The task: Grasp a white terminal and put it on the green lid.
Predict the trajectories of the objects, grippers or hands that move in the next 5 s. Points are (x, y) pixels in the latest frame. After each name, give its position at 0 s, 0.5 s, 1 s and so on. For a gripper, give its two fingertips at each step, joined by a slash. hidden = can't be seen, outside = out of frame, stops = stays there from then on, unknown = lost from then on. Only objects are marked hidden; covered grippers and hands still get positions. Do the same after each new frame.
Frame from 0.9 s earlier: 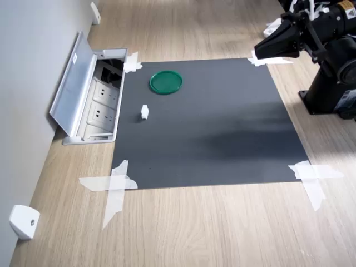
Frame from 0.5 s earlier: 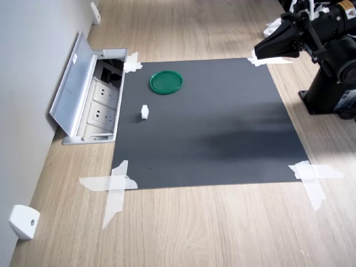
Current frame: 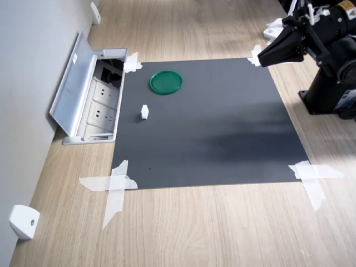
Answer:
white terminal: (145, 112) (145, 112) (145, 112) (145, 112) (145, 112) (145, 112) hidden hidden hidden (146, 108) (155, 83)
black robot gripper: (261, 65)/(259, 56) (244, 59)/(240, 52) (228, 53)/(221, 47) (184, 61)/(172, 46) (148, 77)/(142, 59) (138, 94)/(135, 76) (140, 105)/(137, 87) (143, 115)/(140, 97) (144, 120)/(141, 105) (146, 112)/(141, 103) (158, 87)/(149, 80)

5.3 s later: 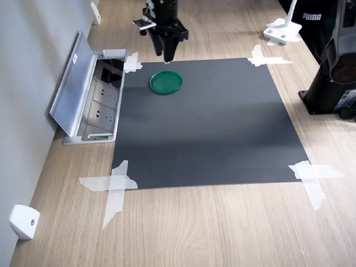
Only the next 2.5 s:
white terminal: (166, 56) (166, 66) (167, 75) (167, 79) stops
black robot gripper: (169, 61)/(160, 55) (169, 69)/(158, 61) (170, 78)/(156, 68) (187, 70)/(175, 60) (215, 51)/(207, 42) (243, 33)/(240, 24)

